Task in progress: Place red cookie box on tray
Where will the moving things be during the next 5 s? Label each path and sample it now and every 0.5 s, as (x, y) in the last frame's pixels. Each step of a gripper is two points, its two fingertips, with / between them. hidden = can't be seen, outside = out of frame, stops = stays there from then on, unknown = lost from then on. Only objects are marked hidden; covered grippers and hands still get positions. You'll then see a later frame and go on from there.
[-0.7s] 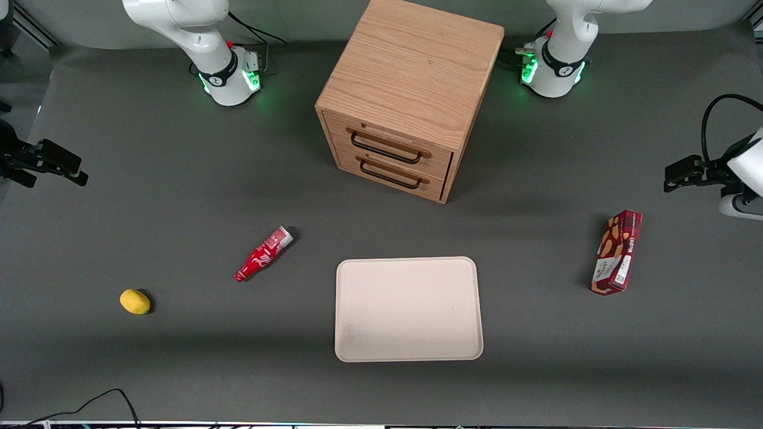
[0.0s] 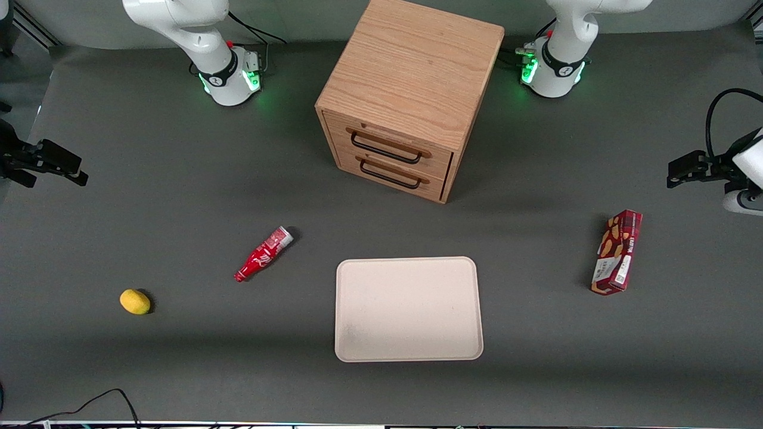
red cookie box: (616, 253) (616, 253) (616, 253) (616, 253) (616, 253) (616, 253) (616, 253) (616, 253) (633, 236) (641, 220) (597, 232)
gripper: (670, 184)/(723, 190) (651, 190)/(700, 197) (639, 214)/(682, 225) (624, 237)/(662, 248) (611, 246)/(646, 256) (608, 250)/(643, 260) (613, 254)/(629, 259) (619, 256)/(621, 257) (626, 245)/(628, 246) (686, 203)/(688, 203) (680, 203)/(683, 203)

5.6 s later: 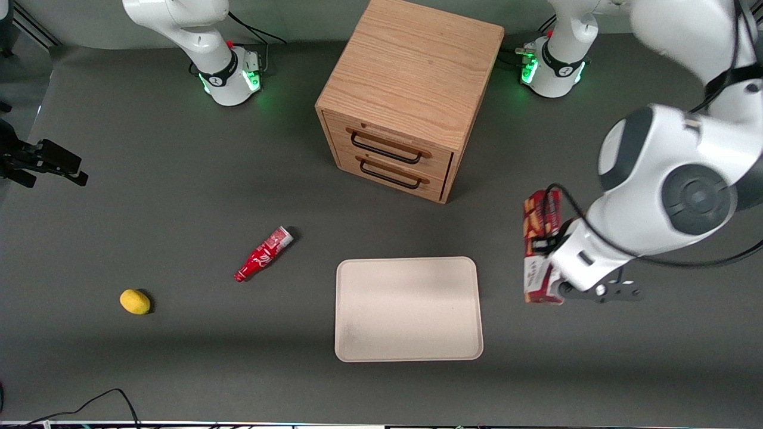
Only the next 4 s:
red cookie box: (544, 247) (507, 273) (469, 300) (461, 305) stops
gripper: (546, 254)/(548, 254) (475, 295)/(477, 295) (467, 308)/(469, 308) (459, 310)/(464, 310) (448, 311)/(479, 310) (447, 309)/(483, 308) (504, 278)/(548, 280) (591, 238)/(641, 244) (658, 195)/(707, 200)

